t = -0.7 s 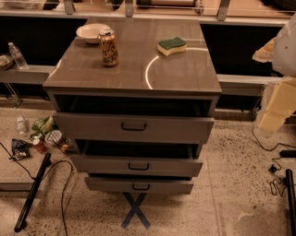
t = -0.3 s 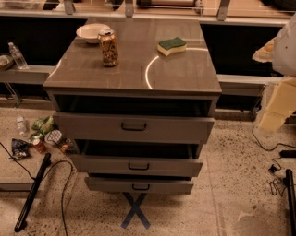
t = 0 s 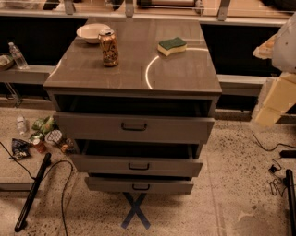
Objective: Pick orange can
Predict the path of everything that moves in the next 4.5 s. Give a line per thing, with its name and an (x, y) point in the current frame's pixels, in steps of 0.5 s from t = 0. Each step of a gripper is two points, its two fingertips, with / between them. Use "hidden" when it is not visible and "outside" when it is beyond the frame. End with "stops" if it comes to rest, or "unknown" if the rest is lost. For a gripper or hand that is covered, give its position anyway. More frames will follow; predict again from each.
orange can: (109, 48) (109, 48) (109, 48) (109, 48) (109, 48) (109, 48) (109, 48) (109, 48) (107, 47) (108, 42)
robot gripper: (256, 127)/(254, 53) (212, 101)/(225, 41) (176, 79)/(194, 37) (144, 58)/(162, 35) (124, 59)/(140, 45) (113, 53)/(127, 43) (103, 52)/(115, 42) (94, 53)/(104, 41) (92, 51)/(99, 42) (97, 44)/(101, 38)

